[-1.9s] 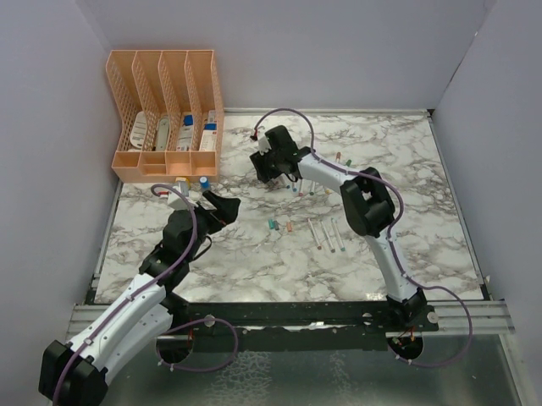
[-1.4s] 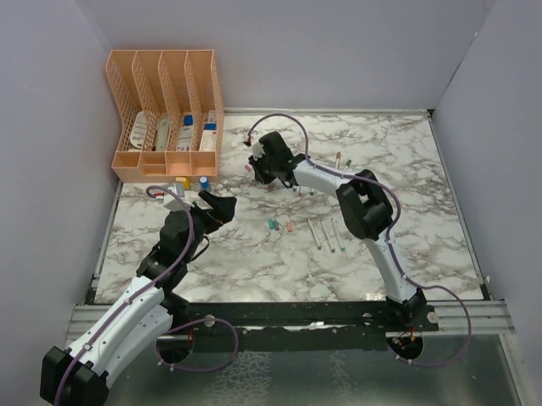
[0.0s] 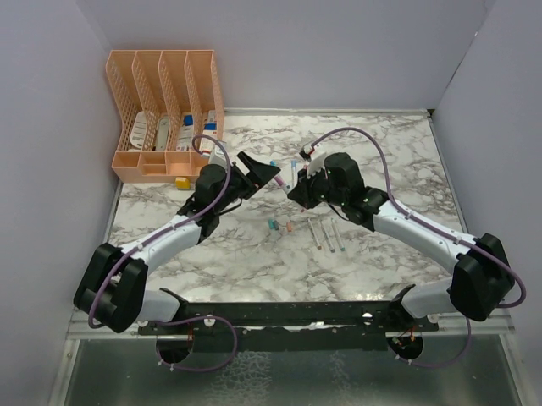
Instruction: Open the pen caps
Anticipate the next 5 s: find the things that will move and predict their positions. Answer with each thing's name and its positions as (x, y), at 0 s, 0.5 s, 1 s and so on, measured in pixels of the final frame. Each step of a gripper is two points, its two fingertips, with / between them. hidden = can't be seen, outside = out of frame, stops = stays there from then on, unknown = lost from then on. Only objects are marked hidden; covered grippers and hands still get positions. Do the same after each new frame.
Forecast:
white pen with magenta tip: (292, 196) (290, 198) (289, 199) (289, 199) (289, 199) (291, 198) (303, 211) (326, 218) (342, 217) (348, 221) (350, 229)
robot's left gripper: (266, 179)/(279, 168) (276, 181)/(285, 174) (278, 178)/(282, 175) (281, 177)/(282, 176) (284, 180)/(285, 179) (286, 183)/(287, 182) (285, 176)/(286, 175) (259, 155)/(260, 154) (260, 206)/(262, 205) (261, 222)/(264, 222) (259, 226)/(264, 225)
robot's right gripper: (289, 194)/(290, 194) (285, 196)/(286, 195) (284, 196)/(284, 196) (279, 201)/(289, 192) (278, 204)/(288, 195) (281, 197)/(282, 196) (285, 194)/(286, 194) (316, 209)/(318, 209) (345, 197)/(347, 197) (351, 205)/(352, 205) (349, 219)/(350, 219)

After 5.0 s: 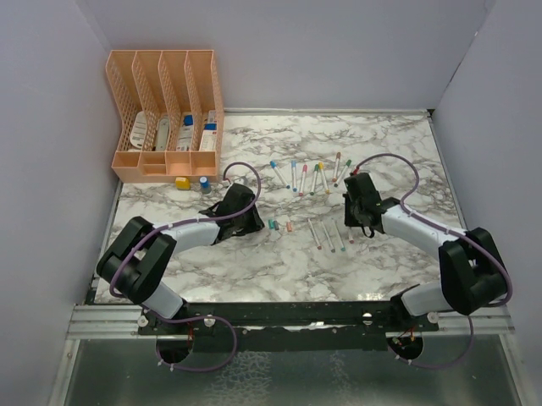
white pen with blue tip: (281, 177) (281, 177) (281, 177) (281, 177) (281, 177) (281, 177) (280, 178) (280, 183) (283, 187) (284, 193) (280, 199)
blue pen cap: (273, 164) (273, 164) (273, 164) (273, 164) hidden hidden hidden hidden (272, 173) (272, 177) hidden
robot's left gripper: (259, 226)/(264, 225) (255, 224)/(264, 222) (250, 210)/(266, 205) (241, 205)/(266, 197) (223, 211)/(245, 199) (219, 211)/(241, 199) (216, 211)/(238, 198) (217, 210)/(238, 197) (228, 205)/(248, 192) (248, 181)/(264, 168) (267, 183)/(277, 176)
robot's right gripper: (349, 219)/(350, 219) (348, 225)/(351, 225) (343, 218)/(356, 219) (309, 171)/(330, 168) (273, 168)/(290, 160) (268, 174)/(282, 167) (269, 182)/(280, 176) (272, 181)/(273, 180) (282, 177)/(283, 177) (282, 192)/(283, 192) (275, 198)/(276, 197)

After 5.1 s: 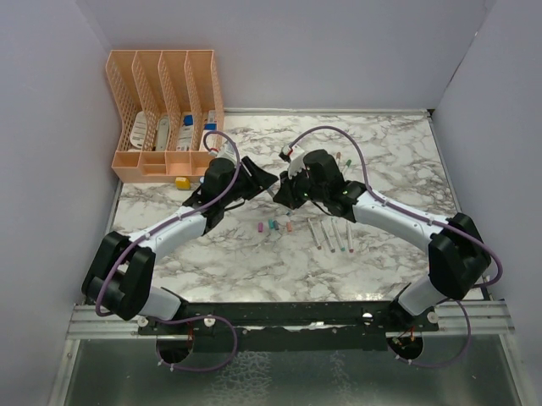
white pen with blue tip: (279, 200) (278, 200) (279, 201) (281, 201) (282, 200) (293, 207) (302, 215) (284, 195) (267, 194) (262, 194) (261, 195)
robot's left gripper: (269, 182)/(276, 177) (272, 179)/(273, 179) (275, 181)/(276, 180) (274, 181)/(276, 180) (275, 179)/(277, 178) (275, 168)/(276, 167) (255, 168)/(257, 167) (246, 208)/(247, 207) (245, 221)/(247, 221) (245, 223)/(247, 222) (243, 225)/(249, 224)
robot's right gripper: (274, 198)/(275, 197) (273, 198)/(276, 196) (270, 197)/(277, 192) (272, 196)/(275, 194) (272, 197)/(274, 196) (283, 201)/(284, 200) (298, 208)/(299, 207) (274, 184)/(276, 184) (261, 187)/(262, 187) (256, 190)/(258, 189) (257, 193)/(260, 193)

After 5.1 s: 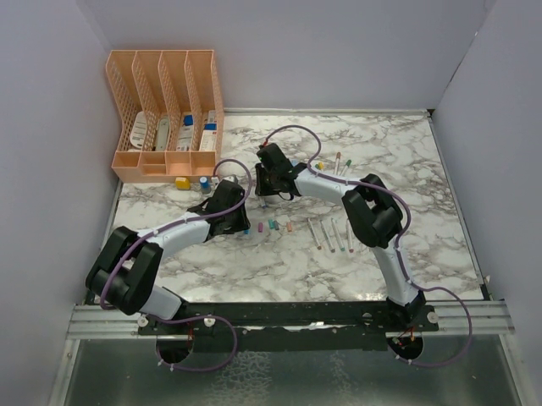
white pen with light blue tip: hidden hidden (294, 178) (294, 178) (294, 178) (296, 177) (299, 176) (298, 181) (295, 188) (293, 191) (292, 192)
robot's left gripper: (242, 225)/(249, 224) (231, 215)/(251, 210) (226, 212)/(251, 205) (226, 213)/(250, 206) (227, 212)/(251, 205) (225, 208)/(249, 200) (245, 187)/(266, 178) (268, 170)/(286, 161) (281, 173)/(294, 167) (285, 170)/(290, 167) (287, 168)/(289, 167)
robot's right gripper: (256, 193)/(260, 193) (257, 191)/(266, 190) (270, 166)/(287, 164) (283, 171)/(297, 169) (285, 175)/(296, 173) (289, 174)/(290, 174) (292, 161)/(293, 161) (295, 176)/(296, 175) (287, 182)/(288, 181) stops

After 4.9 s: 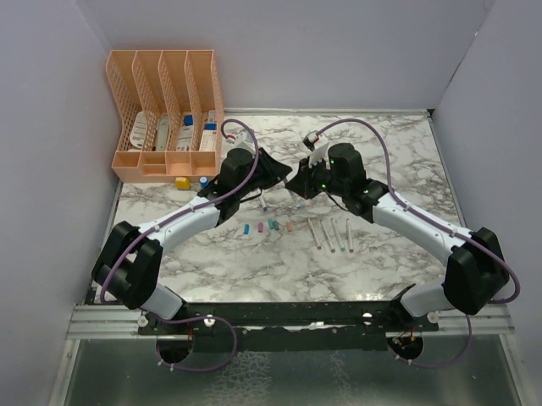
white pen with light blue tip: (292, 192) (292, 192) (294, 194) (303, 192) (310, 194) (325, 218) (306, 203) (284, 191) (277, 191) (274, 193) (273, 194)
robot's left gripper: (287, 169)/(289, 168) (288, 169)/(290, 168) (291, 170)/(293, 169) (296, 166)/(298, 165) (303, 168)/(305, 168) (264, 152)/(266, 151) (250, 185)/(252, 184) (234, 219)/(237, 219) (234, 226)/(236, 226) (233, 229)/(237, 228) (230, 230)/(238, 229)
robot's right gripper: (287, 185)/(288, 184) (283, 188)/(293, 182) (285, 187)/(287, 186) (293, 187)/(295, 186) (301, 188)/(302, 187) (315, 207)/(316, 206) (298, 196)/(300, 195) (274, 184)/(275, 184) (269, 189)/(270, 188) stops

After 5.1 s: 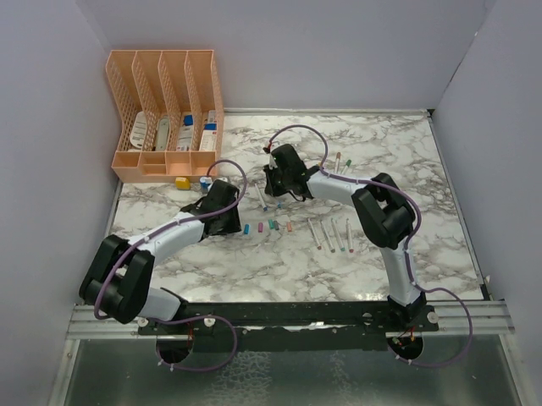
white pen with pink cap: hidden hidden (303, 180) (303, 180) (303, 180) (302, 179) (300, 178) (298, 178) (296, 185) (294, 188) (293, 189)
robot's left gripper: (229, 228)/(239, 226) (227, 213)/(239, 211) (225, 212)/(238, 210) (222, 206)/(249, 200) (222, 205)/(249, 198) (222, 205)/(249, 198) (229, 196)/(254, 187) (259, 179)/(279, 170) (280, 174)/(296, 167) (287, 172)/(294, 169) (291, 170)/(292, 169)
robot's right gripper: (267, 191)/(268, 191) (266, 191)/(271, 189) (267, 170)/(283, 165) (289, 169)/(307, 166) (290, 179)/(307, 176) (295, 180)/(303, 179) (301, 184)/(302, 184) (296, 178)/(297, 178) (292, 184)/(293, 183) (289, 186)/(290, 185) (285, 188)/(295, 183)

